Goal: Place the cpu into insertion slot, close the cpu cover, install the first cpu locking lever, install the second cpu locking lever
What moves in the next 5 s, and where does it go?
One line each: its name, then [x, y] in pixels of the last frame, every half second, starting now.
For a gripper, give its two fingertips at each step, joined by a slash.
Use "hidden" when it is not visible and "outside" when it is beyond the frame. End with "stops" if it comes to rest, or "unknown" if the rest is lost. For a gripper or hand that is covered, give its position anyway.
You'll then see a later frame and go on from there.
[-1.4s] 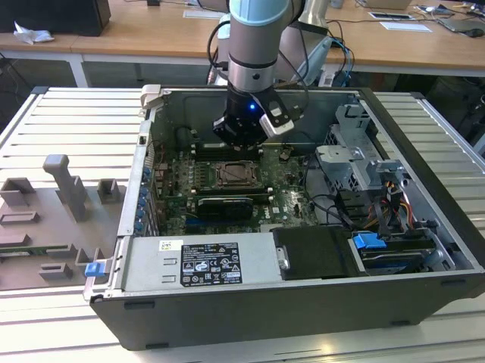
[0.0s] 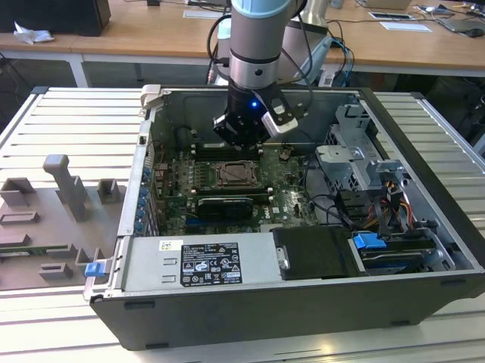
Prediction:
gripper: [245, 159]/[244, 159] [245, 157]/[245, 157] [245, 159]/[245, 160] [246, 165]/[246, 165] [248, 178]/[248, 178] [243, 178]/[243, 178] [233, 179]/[233, 179] [230, 183]/[230, 183] [229, 185]/[228, 185] [226, 186]/[225, 186] [223, 186]/[223, 187]

